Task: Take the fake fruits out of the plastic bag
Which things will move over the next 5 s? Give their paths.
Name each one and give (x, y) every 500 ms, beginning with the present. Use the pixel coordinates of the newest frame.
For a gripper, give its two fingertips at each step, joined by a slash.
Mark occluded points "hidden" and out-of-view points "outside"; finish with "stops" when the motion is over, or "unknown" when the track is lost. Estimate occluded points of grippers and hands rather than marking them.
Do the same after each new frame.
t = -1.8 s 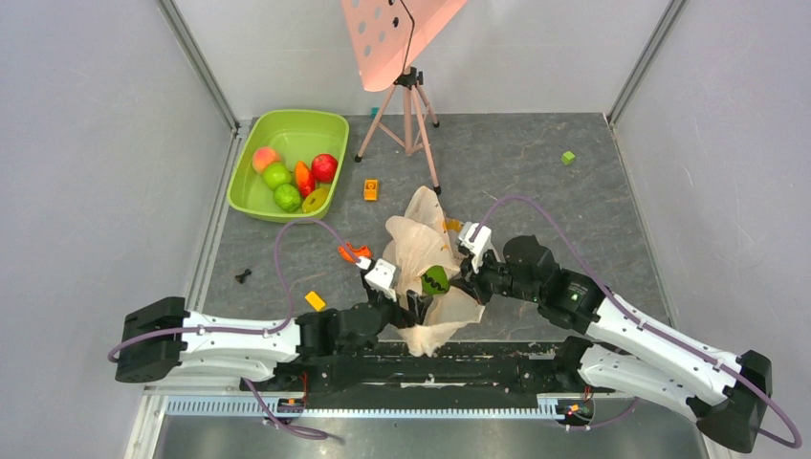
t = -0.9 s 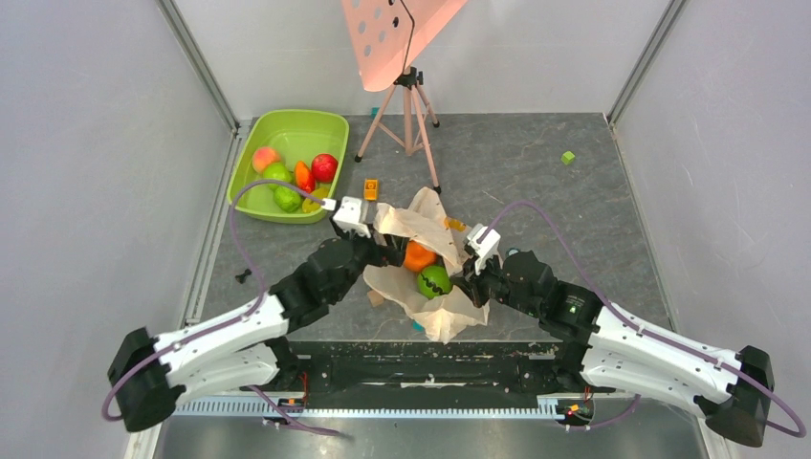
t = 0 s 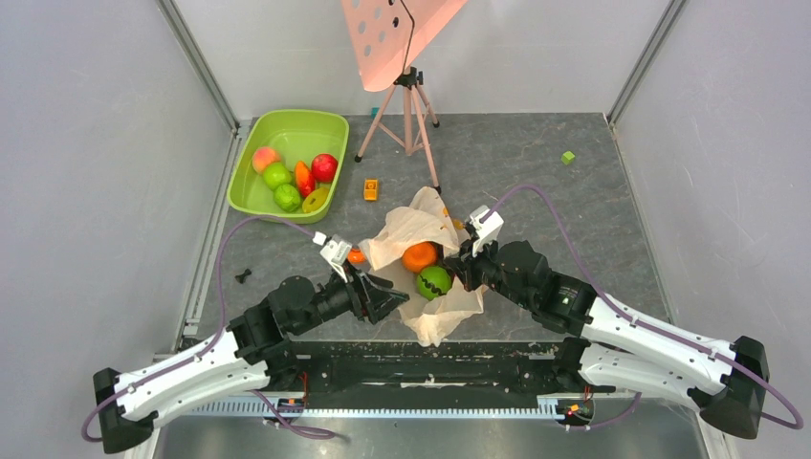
small green striped watermelon: (435, 282) (435, 280) (435, 279) (434, 279) (434, 279) (435, 279) (435, 275) (435, 275) hidden (440, 271) (414, 285)
robot's left gripper: (394, 283)/(409, 294) (411, 280)/(430, 291) (443, 324)/(460, 343) (429, 318)/(449, 335) (416, 291)/(437, 309) (416, 270)/(444, 285) (424, 264)/(454, 277) (421, 272)/(452, 284) (422, 272)/(451, 283) (429, 268)/(454, 284) (399, 277)/(419, 299)
robot's right gripper: (445, 258)/(445, 257) (444, 258)/(444, 258) (449, 262)/(449, 262) (454, 262)/(454, 262) (454, 264)/(454, 264) (453, 265)/(453, 265) (453, 266)/(453, 266) (456, 268)/(456, 268) (455, 269)/(455, 269) (459, 264)/(459, 264) (461, 262)/(461, 262)

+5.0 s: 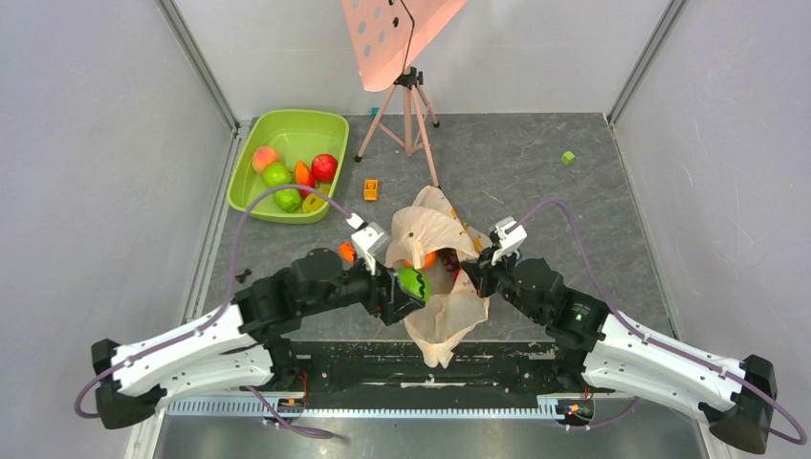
small green striped watermelon: (413, 285) (375, 235) hidden hidden (262, 191) (261, 199) stops
robot's left gripper: (402, 280)/(423, 301) (370, 236)/(396, 258) (322, 191)/(353, 187) (278, 192)/(305, 176) (242, 196)/(266, 176) (243, 195)/(268, 175) (261, 165)/(292, 146) (331, 226)/(357, 227) (354, 251)/(368, 256) (396, 285)/(408, 294) (422, 278)/(443, 290)

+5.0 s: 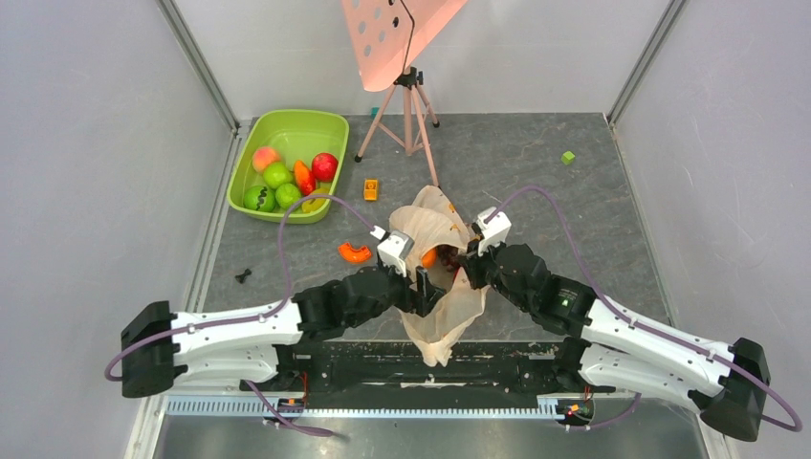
translucent beige plastic bag: (436, 271) (436, 269) (436, 265) (436, 257) (433, 254) stops
round fake orange: (422, 256) hidden hidden hidden hidden (427, 237) (427, 250) (425, 270) (411, 233) (383, 191) (332, 160)
robot's left gripper: (420, 276)/(444, 288) (409, 262)/(439, 274) (401, 246)/(434, 254) (403, 240)/(435, 247) (401, 243)/(432, 248) (406, 243)/(434, 247) (411, 248)/(436, 256) (409, 268)/(431, 281) (399, 247)/(420, 263) (359, 188)/(384, 192) (320, 171)/(343, 159)
robot's right gripper: (458, 255)/(458, 255) (451, 268)/(452, 268) (452, 274)/(452, 273) (451, 274)/(451, 274) (450, 275)/(450, 275) (450, 275)/(450, 275) (453, 271)/(453, 271) (458, 259)/(459, 258) stops

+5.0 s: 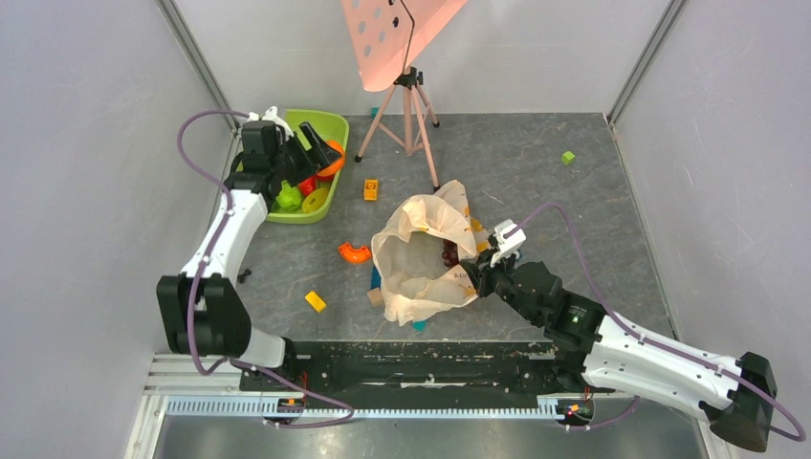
round fake orange: (327, 157) (312, 141) (298, 142) (301, 148) stops
robot's left gripper: (315, 168)/(338, 155) (303, 154)/(325, 138) (288, 146)/(308, 130) (287, 157)/(311, 140) (286, 157)/(310, 140) (334, 152)/(364, 142) (382, 236)/(406, 247) (413, 295)/(437, 310) (410, 282)/(439, 297) (409, 252)/(438, 261) (413, 236)/(441, 252)

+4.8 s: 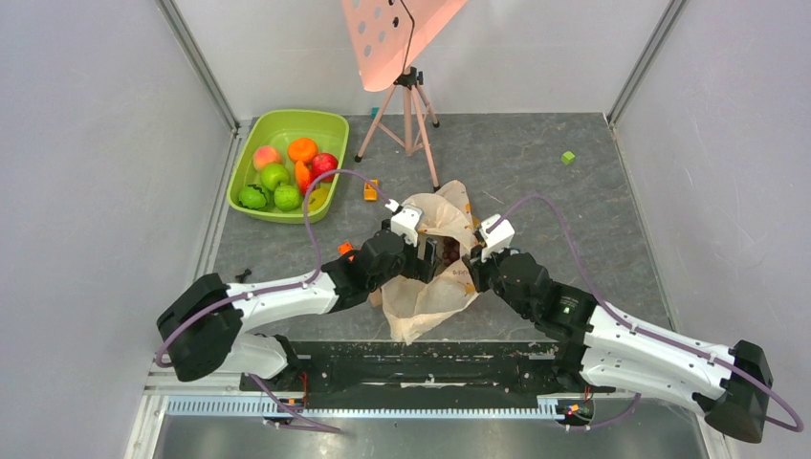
translucent beige plastic bag: (431, 257) (437, 247) (442, 237) (446, 234) (449, 231) (447, 229) (442, 228) (436, 239) (430, 254) (432, 261) (434, 266)
dark purple plum: hidden hidden hidden hidden hidden hidden hidden hidden (402, 283) (406, 292) (409, 298)
robot's left gripper: (413, 245)/(440, 258) (413, 220)/(443, 232) (427, 205)/(457, 212) (433, 188)/(465, 193) (431, 196)/(460, 201) (437, 200)/(454, 203) (425, 218)/(441, 224) (398, 221)/(414, 230) (382, 227)/(399, 234) (386, 270)/(404, 280) (392, 296)/(417, 309)
robot's right gripper: (463, 257)/(464, 256) (456, 242)/(458, 241) (464, 239)/(466, 238) (462, 233)/(464, 233) (464, 235)/(465, 234) (466, 234)/(468, 234) (463, 245)/(464, 244) (444, 270)/(444, 269) (439, 302)/(439, 301) (448, 313)/(448, 313) (446, 313)/(446, 313)

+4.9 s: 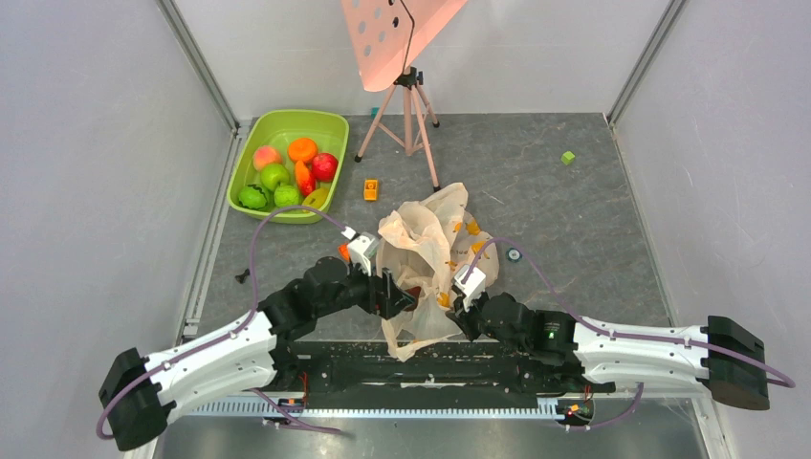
robot's left gripper: (391, 285)/(413, 298) (387, 295)/(414, 306) (397, 290)/(422, 301) (400, 297)/(422, 307) (401, 282)/(424, 293) (409, 292)/(427, 301) (408, 299)/(426, 308) (406, 306)/(423, 315) (402, 306)/(417, 314) (356, 236)/(374, 238) (318, 191)/(334, 184)

